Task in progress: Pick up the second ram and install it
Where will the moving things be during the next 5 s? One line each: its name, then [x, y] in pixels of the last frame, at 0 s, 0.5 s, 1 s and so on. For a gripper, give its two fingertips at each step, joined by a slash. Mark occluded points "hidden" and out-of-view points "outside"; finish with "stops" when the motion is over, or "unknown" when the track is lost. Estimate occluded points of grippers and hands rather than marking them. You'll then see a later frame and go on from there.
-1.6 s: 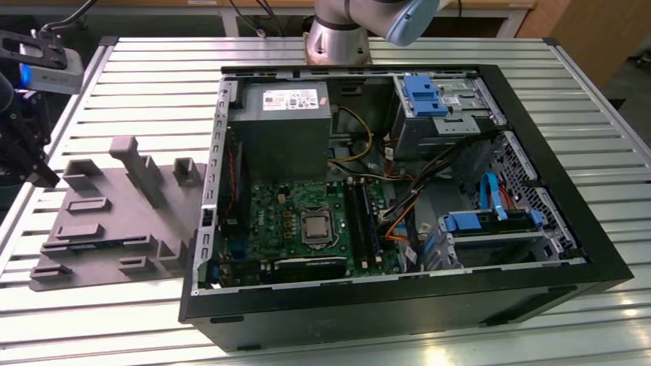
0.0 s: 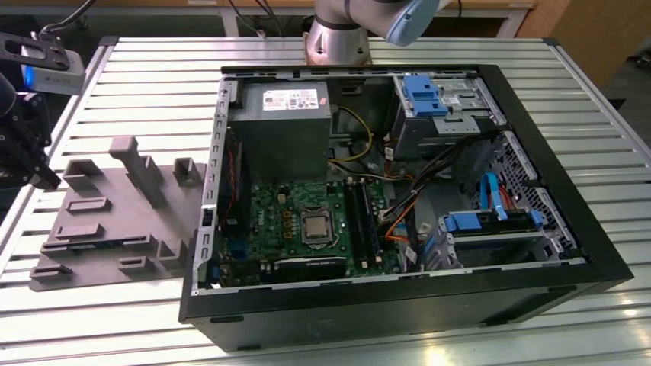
gripper: [50, 191]/[50, 191] [51, 192]/[51, 193] [52, 193]/[52, 194] [53, 194]/[53, 195] [54, 195]/[54, 195] [55, 196]/[55, 196] [56, 196]/[56, 197] [57, 197]/[57, 198] stops

